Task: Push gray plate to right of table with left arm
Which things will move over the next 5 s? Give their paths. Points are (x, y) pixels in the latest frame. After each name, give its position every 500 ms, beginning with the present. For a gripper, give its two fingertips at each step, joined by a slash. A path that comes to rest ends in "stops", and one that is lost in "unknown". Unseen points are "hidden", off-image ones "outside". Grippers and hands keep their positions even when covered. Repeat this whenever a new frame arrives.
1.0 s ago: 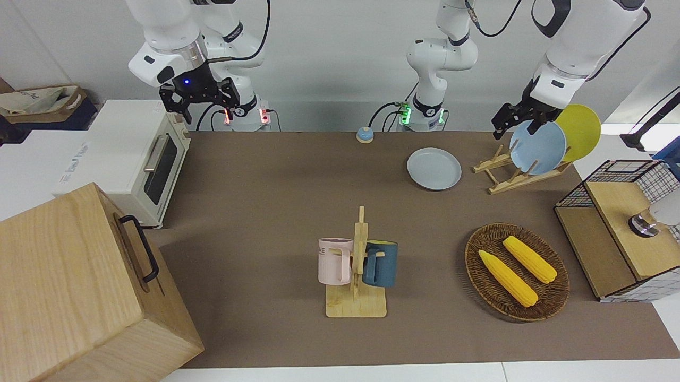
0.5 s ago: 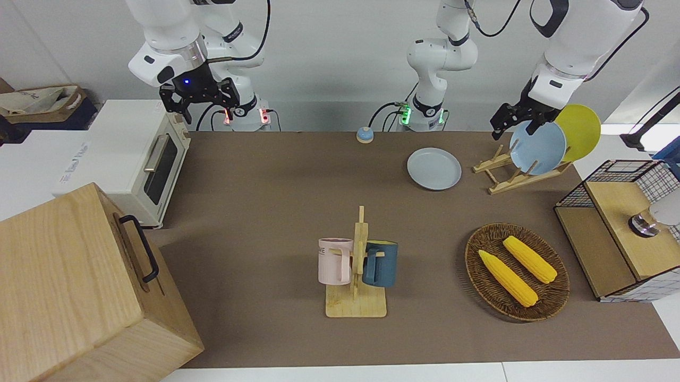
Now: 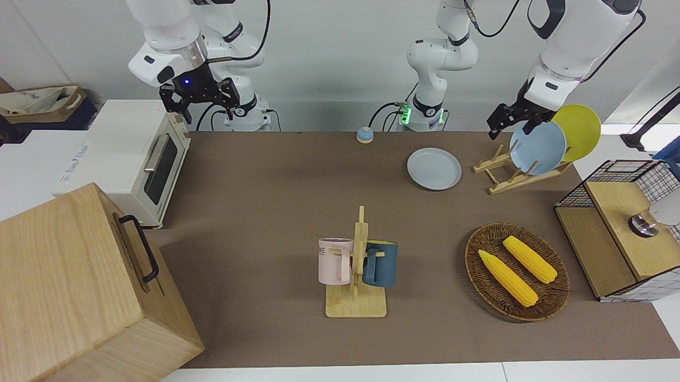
gray plate: (433, 169) (433, 169) (433, 169) (433, 169) (433, 169) (433, 169) (432, 171) (432, 171) (431, 172) (411, 174) (376, 179)
robot's left gripper: (493, 137)/(524, 132) (482, 139)/(511, 134) (472, 150)/(499, 145) (463, 164)/(488, 158) (451, 163)/(474, 158) (446, 170)/(465, 165) (452, 169)/(455, 168) (452, 168)/(454, 168) (452, 168)/(454, 168) (435, 170)/(437, 169) (395, 174)/(397, 173)

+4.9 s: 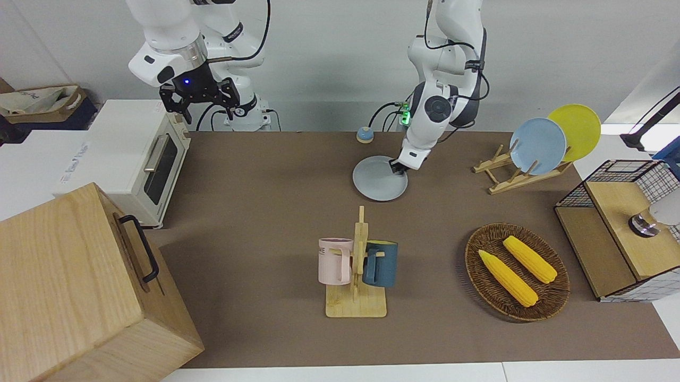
gray plate: (380, 178) (344, 183) (311, 183) (294, 181) (277, 180) (270, 179) stops
robot's left gripper: (402, 173)/(404, 172) (363, 176)/(365, 176) (332, 174)/(334, 174) (311, 173)/(313, 172) (295, 168)/(297, 167) (286, 173)/(301, 166) (285, 170)/(308, 160) (317, 156)/(344, 148) (368, 130)/(397, 122) (416, 115)/(447, 109) (451, 115)/(484, 113)

